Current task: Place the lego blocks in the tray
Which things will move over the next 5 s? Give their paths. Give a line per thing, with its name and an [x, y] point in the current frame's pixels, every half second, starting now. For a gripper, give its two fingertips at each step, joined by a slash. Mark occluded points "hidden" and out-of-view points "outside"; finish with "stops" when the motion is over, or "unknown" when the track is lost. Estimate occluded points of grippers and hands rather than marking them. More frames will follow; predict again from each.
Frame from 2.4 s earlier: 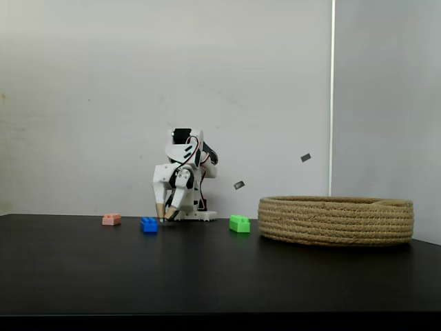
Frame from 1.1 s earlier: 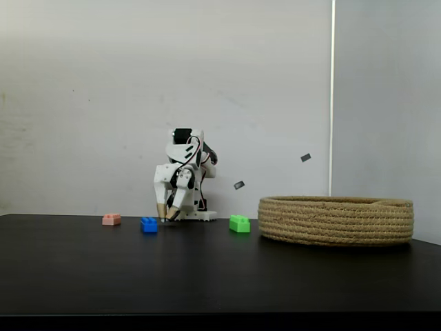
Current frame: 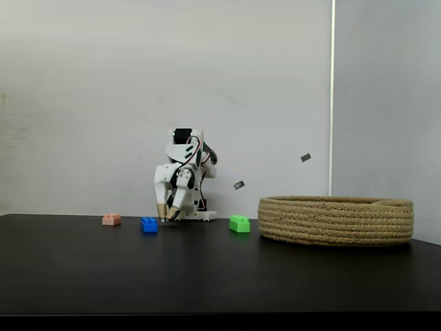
gripper: [166, 226]/[166, 226] [166, 226]/[166, 226] [166, 225]/[166, 225] [170, 225]/[170, 225] [169, 221]/[169, 221] [172, 216]/[174, 216] [178, 211]/[184, 212] [179, 203]/[188, 204] [185, 196]/[196, 196] [190, 194]/[204, 193] [166, 185]/[193, 185]

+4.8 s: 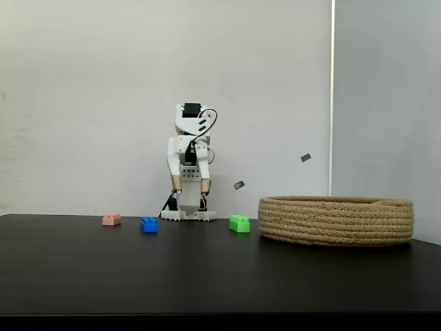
blue lego block: [149, 225] [149, 225] [149, 225] [149, 225] [149, 225] [149, 225] [145, 225] [147, 213] [188, 160] [246, 142] [284, 146]
gripper: [182, 190]/[204, 189] [152, 186]/[184, 187] [146, 206]/[179, 211] [132, 207]/[166, 213] [131, 224]/[166, 229] [133, 230]/[169, 235] [133, 237]/[149, 239] [137, 233]/[148, 234] [179, 152]/[190, 153] [248, 140]/[259, 140] [281, 150]/[291, 149]

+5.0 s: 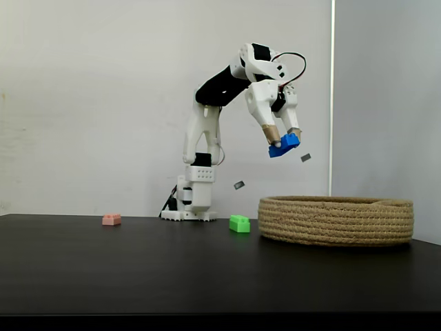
green lego block: [240, 224] [240, 224] [240, 224] [240, 224] [240, 224] [240, 224] [240, 224] [236, 224] [234, 216] [242, 176] [271, 170]
gripper: [281, 150]/[291, 149] [306, 152]/[326, 150] [284, 169]/[325, 167] [222, 158]/[259, 157] [208, 193]/[240, 192] [215, 208]/[245, 206] [227, 216]/[257, 215] [223, 223]/[253, 221] [224, 233]/[234, 233] [234, 187]/[243, 186] [260, 157]/[270, 156]

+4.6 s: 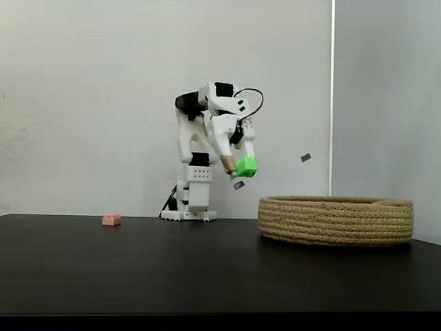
green lego block: [244, 168] [278, 171] [307, 170] hidden hidden hidden hidden hidden hidden hidden hidden
pink lego block: [112, 219] [112, 219] [112, 219] [112, 219] [112, 219] [112, 219] [112, 219] [107, 220] [114, 207] [180, 156] [273, 158]
gripper: [237, 171]/[247, 171] [270, 167]/[280, 166] [301, 182]/[315, 180] [275, 183]/[309, 181] [141, 164]/[176, 168] [96, 185]/[124, 190] [94, 212]/[121, 217] [91, 225]/[112, 229] [96, 227]/[104, 228] [181, 147]/[191, 147] [269, 158]/[279, 159]

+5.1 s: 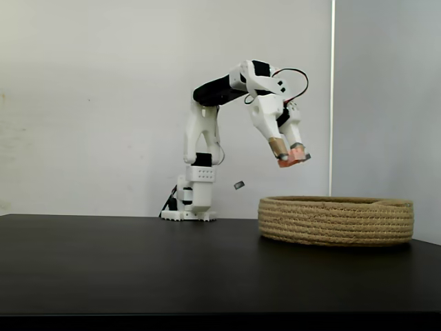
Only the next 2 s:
gripper: [285, 161]/[294, 161] [308, 157]/[342, 155] [230, 176]/[269, 177] [183, 202]/[217, 204] [177, 224]/[209, 226]

